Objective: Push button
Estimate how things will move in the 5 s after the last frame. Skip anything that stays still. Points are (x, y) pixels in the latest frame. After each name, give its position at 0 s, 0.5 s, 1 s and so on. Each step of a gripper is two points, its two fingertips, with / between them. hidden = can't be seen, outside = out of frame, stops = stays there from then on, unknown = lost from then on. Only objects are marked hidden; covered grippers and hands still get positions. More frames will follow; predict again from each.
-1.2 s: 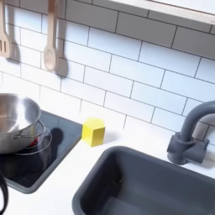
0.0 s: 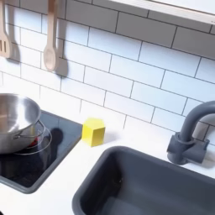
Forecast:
black robot gripper: outside outside outside (2, 116)/(0, 114) (2, 101)/(0, 99) (2, 77)/(0, 76) (2, 55)/(0, 54) (5, 33)/(0, 32) (6, 15)/(0, 14) outside outside

